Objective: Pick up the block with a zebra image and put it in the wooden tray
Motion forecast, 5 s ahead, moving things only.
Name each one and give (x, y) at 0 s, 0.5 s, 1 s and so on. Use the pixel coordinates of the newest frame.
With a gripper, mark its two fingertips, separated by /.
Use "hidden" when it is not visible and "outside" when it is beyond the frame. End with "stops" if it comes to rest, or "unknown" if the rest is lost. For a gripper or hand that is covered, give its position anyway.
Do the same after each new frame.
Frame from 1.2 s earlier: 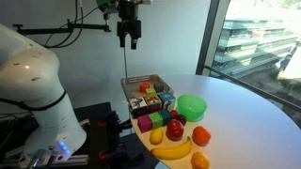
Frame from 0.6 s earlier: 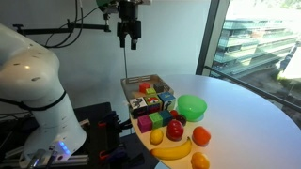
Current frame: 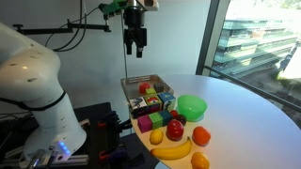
gripper: (138, 58)/(129, 55) (143, 73)/(135, 67) (146, 86)/(139, 79) (147, 90)/(141, 82) (145, 95)/(139, 86) (145, 96)/(139, 87) (143, 100)/(138, 91) (144, 103)/(139, 92) (143, 107)/(138, 96) (142, 111)/(137, 100) (141, 110)/(138, 103)

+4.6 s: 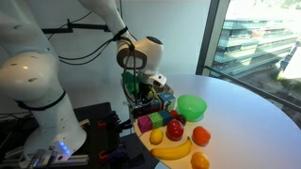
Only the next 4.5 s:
zebra picture block: (139, 108) (139, 107) (133, 104) (130, 100) (131, 94) (135, 91) (138, 89) (138, 90) stops
gripper: (142, 111)/(137, 100) (141, 110)/(138, 104) (133, 105)/(132, 103) (132, 97)/(131, 95) (132, 91)/(130, 89) (136, 85)/(135, 84) (141, 86)/(138, 81) (143, 89)/(138, 80) (142, 93)/(138, 84) (143, 97)/(138, 88)

